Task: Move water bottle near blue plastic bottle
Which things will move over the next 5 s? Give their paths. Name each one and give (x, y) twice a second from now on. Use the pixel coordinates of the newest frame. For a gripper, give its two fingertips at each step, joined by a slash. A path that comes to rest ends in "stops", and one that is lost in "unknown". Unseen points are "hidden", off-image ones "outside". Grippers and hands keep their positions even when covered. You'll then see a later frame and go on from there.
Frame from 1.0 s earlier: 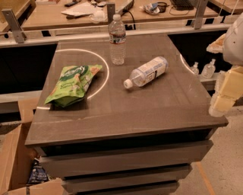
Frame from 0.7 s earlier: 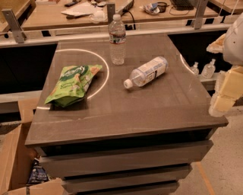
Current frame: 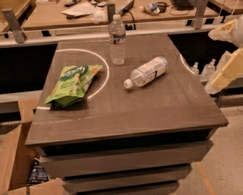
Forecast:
robot gripper: (209, 90)/(210, 34) (196, 70)/(202, 27) (175, 58)/(192, 27) (169, 57)/(189, 30) (164, 57)/(187, 32) (157, 54)/(182, 31) (147, 46)/(174, 24) (149, 33)/(162, 22) (152, 22)/(155, 20) (145, 19)/(147, 17) (140, 18)/(142, 16)

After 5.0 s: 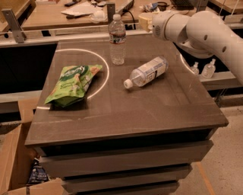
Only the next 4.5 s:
clear water bottle: (117, 41) (117, 41) (117, 41) (117, 41) (117, 41) (117, 44) (117, 60) (116, 75) stops
robot gripper: (140, 18)/(142, 16) (135, 16)/(137, 14) (128, 13)/(130, 11) (120, 14)/(122, 11) (116, 16)/(117, 14) (117, 25)/(118, 22) (121, 32)/(122, 29) (128, 34)/(129, 31) (136, 30)/(137, 27) (144, 28)/(145, 25)

